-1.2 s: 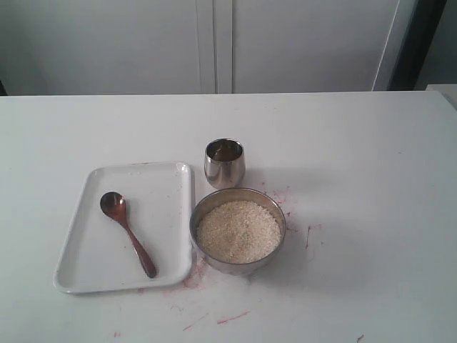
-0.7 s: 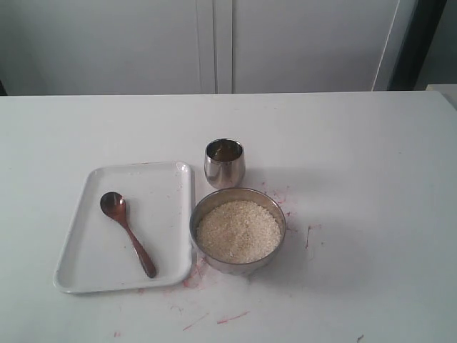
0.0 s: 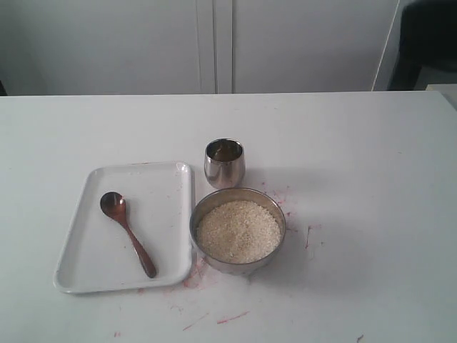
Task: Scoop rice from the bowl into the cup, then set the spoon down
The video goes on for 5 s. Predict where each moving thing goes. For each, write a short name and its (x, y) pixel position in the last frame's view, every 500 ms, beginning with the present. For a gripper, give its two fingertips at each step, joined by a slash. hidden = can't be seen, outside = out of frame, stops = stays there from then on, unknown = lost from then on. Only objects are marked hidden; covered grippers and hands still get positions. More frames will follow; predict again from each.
robot's right gripper: (411, 28)/(411, 28) (396, 162)/(396, 162) (365, 267)/(365, 267) (353, 307)/(353, 307) (351, 340)/(351, 340) (354, 340)/(354, 340) (418, 278)/(418, 278) outside outside outside outside

